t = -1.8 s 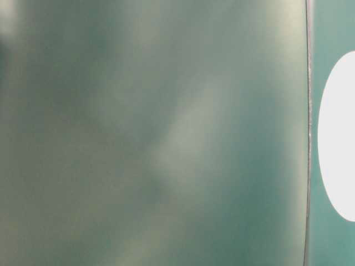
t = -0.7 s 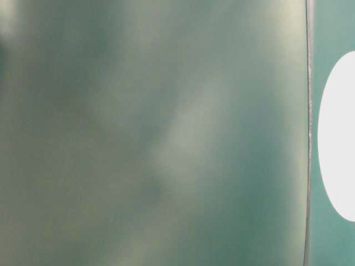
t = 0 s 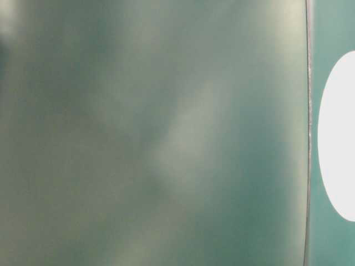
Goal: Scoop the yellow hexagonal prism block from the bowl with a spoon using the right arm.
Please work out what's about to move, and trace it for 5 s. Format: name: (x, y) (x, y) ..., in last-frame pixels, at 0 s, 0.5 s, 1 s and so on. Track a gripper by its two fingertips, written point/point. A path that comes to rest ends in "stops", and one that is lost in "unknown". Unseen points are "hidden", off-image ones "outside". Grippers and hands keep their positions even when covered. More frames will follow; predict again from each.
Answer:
red plastic spoon: hidden hidden hidden hidden hidden hidden hidden hidden hidden (331, 28) (296, 38)

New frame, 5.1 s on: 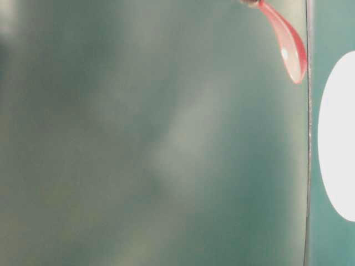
red plastic spoon: (288, 42) (297, 59) (297, 65) (230, 25) (273, 4) hidden hidden hidden hidden hidden hidden
robot's right gripper: outside/(252, 5) (266, 34)/(268, 36) (262, 42)/(264, 44) outside outside outside outside outside outside outside outside

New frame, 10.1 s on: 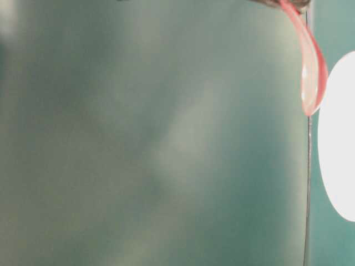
red plastic spoon: (311, 62) (279, 65) (298, 73) (319, 77) (330, 67) (330, 69) (330, 86) (328, 110) (332, 117) (334, 113) (335, 115)
robot's right gripper: outside/(291, 15) (255, 18)/(254, 28) (277, 28)/(276, 37) (291, 43)/(289, 49) (319, 41)/(314, 48) (338, 40)/(331, 47) (340, 75)/(333, 77) (336, 108)/(329, 107) (339, 125)/(331, 122) (338, 116)/(329, 112) (339, 107)/(329, 104)

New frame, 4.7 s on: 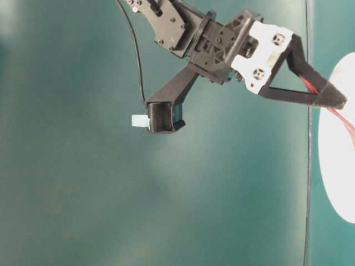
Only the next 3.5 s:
red plastic spoon: (334, 111) (335, 117) (336, 122) (317, 125) (280, 121) (263, 113) stops
yellow hexagonal block: hidden hidden hidden (318, 160) (277, 151) (258, 141) stops
robot's right gripper: (338, 112)/(329, 109) (341, 104)/(332, 100) (331, 97)/(323, 94) (314, 94)/(307, 92) (265, 77)/(263, 78) (247, 69)/(248, 71) stops

